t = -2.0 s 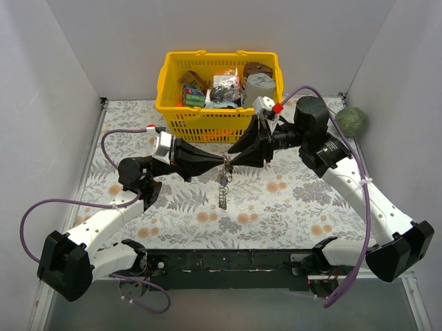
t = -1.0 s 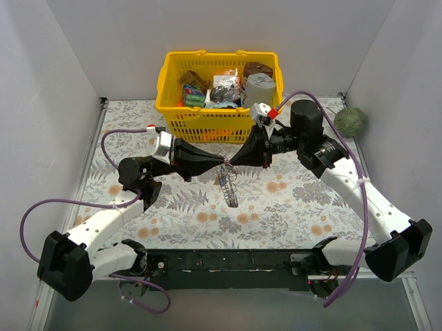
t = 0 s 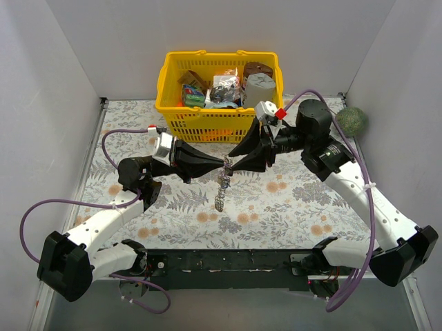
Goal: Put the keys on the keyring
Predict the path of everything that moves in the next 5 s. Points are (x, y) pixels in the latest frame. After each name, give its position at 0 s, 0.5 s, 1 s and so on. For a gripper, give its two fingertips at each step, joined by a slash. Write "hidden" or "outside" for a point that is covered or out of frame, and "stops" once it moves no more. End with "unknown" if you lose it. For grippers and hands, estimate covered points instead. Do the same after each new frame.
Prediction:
metal keyring disc with wire loops: (223, 183) (224, 183) (225, 183) (224, 183) (224, 183) (223, 183) (220, 184) (218, 185) (221, 185) (226, 186) (231, 187)
robot's left gripper: (224, 161)/(224, 163) (224, 161)/(223, 163) (224, 161)/(224, 163) (224, 161)/(223, 163) (224, 161)/(223, 163) (224, 161)/(223, 163) (223, 161)/(223, 163) (223, 160)/(223, 161) (223, 151)/(224, 164) (228, 144)/(229, 159) (231, 158)/(231, 166)
robot's right gripper: (231, 167)/(228, 156) (228, 164)/(227, 162) (228, 165)/(228, 164) (229, 170)/(228, 165) (233, 167)/(232, 150) (229, 165)/(228, 151) (224, 167)/(223, 158) (224, 165)/(224, 165) (225, 160)/(225, 160) (232, 163)/(232, 163) (233, 166)/(233, 166)

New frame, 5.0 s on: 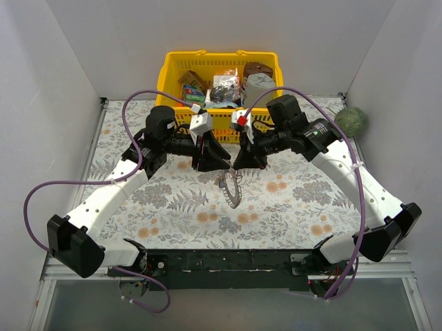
metal keyring disc with wire loops: (231, 187) (231, 188) (231, 183) (228, 184) (229, 180) (229, 180) (226, 183) (225, 184) (223, 181) stops
blue-headed key: (222, 183) (220, 189) (229, 184) (227, 185) (230, 178) (229, 179) (223, 182) (222, 188) (218, 178) (227, 179) (233, 182)
robot's right gripper: (233, 166)/(233, 166) (231, 165)/(231, 165) (231, 165)/(231, 165) (232, 164)/(232, 164) (239, 158)/(242, 144) (238, 162)/(238, 146) (235, 164)/(234, 151) (231, 166)/(230, 156) (229, 163)/(229, 163) (228, 166)/(228, 166) (224, 168)/(224, 168)

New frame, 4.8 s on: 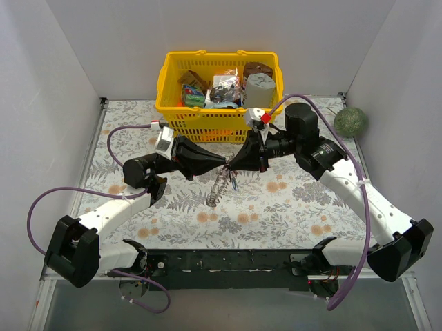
metal keyring disc with wire loops: (220, 182) (223, 182) (226, 184) (224, 184) (218, 183) (217, 183) (220, 184) (222, 181) (224, 185) (227, 188) (229, 190)
robot's left gripper: (226, 159)/(226, 160) (226, 159)/(226, 161) (226, 160)/(226, 162) (226, 162)/(226, 163) (226, 163)/(226, 164) (226, 161)/(226, 163) (226, 160)/(226, 161) (228, 144)/(228, 155) (229, 151)/(229, 163) (231, 158)/(231, 167) (233, 163)/(233, 169)
robot's right gripper: (227, 167)/(227, 167) (223, 169)/(223, 169) (230, 167)/(230, 159) (234, 168)/(236, 148) (231, 166)/(231, 148) (227, 165)/(226, 160) (227, 162)/(227, 162) (228, 159)/(228, 159) (234, 166)/(234, 166) stops

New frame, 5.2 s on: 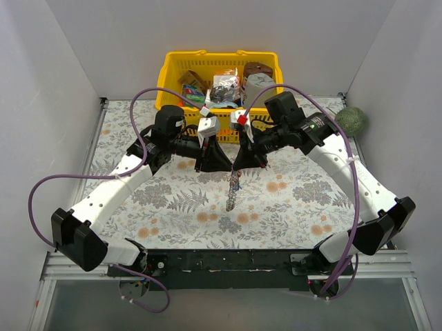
metal keyring disc with wire loops: (233, 189) (229, 187) (229, 181) (231, 175) (227, 176) (224, 177) (223, 176) (222, 177) (226, 178) (229, 179) (231, 180)
blue-headed key: (238, 186) (231, 183) (229, 183) (235, 175) (231, 177) (232, 179) (236, 174) (232, 176) (229, 176) (227, 177) (230, 179)
red-headed key: (238, 176) (235, 174) (235, 170) (237, 166) (237, 165) (236, 166) (238, 165) (237, 166) (234, 167) (230, 169) (234, 171)
robot's left gripper: (233, 166)/(232, 169) (233, 165)/(233, 167) (231, 159)/(231, 160) (230, 154)/(230, 155) (230, 153)/(230, 154) (230, 153)/(230, 154) (230, 153)/(230, 154) (230, 153)/(230, 154) (230, 153)/(230, 154) (229, 154)/(229, 156) (228, 156)/(228, 158)
robot's right gripper: (232, 168)/(232, 168) (233, 165)/(233, 165) (237, 160)/(240, 146) (235, 162)/(235, 149) (235, 156)/(235, 156) (235, 158)/(235, 158) (234, 158)/(234, 158) (232, 157)/(232, 157) (236, 164)/(237, 149) (242, 160)/(247, 137) (246, 158)/(253, 136)

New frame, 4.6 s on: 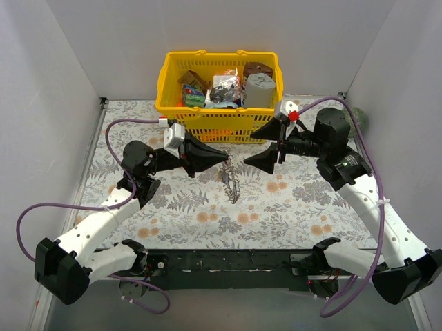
metal keyring disc with wire loops: (230, 179) (231, 181) (232, 182) (234, 193) (230, 210) stops
blue-headed key: (226, 177) (232, 180) (238, 182) (237, 192) (229, 204) (222, 204) (224, 203) stops
red-headed key: (229, 169) (235, 171) (241, 173) (246, 185) (243, 200) (244, 197) (247, 196) stops
robot's left gripper: (228, 155)/(228, 156) (229, 157)/(229, 158) (236, 163)/(236, 164) (251, 176)/(251, 177) (245, 195)/(245, 195) (243, 196)/(244, 197) (242, 188)/(247, 197) (239, 182)/(247, 196) (233, 180)/(242, 196) (202, 172)/(215, 177) (184, 161)/(201, 159)
robot's right gripper: (243, 159)/(249, 136) (247, 159)/(255, 137) (252, 158)/(261, 137) (254, 157)/(264, 138) (255, 159)/(264, 140) (255, 159)/(264, 140) (255, 160)/(264, 140) (255, 160)/(264, 141) (255, 160)/(263, 141) (255, 162)/(263, 143) (256, 167)/(265, 151)

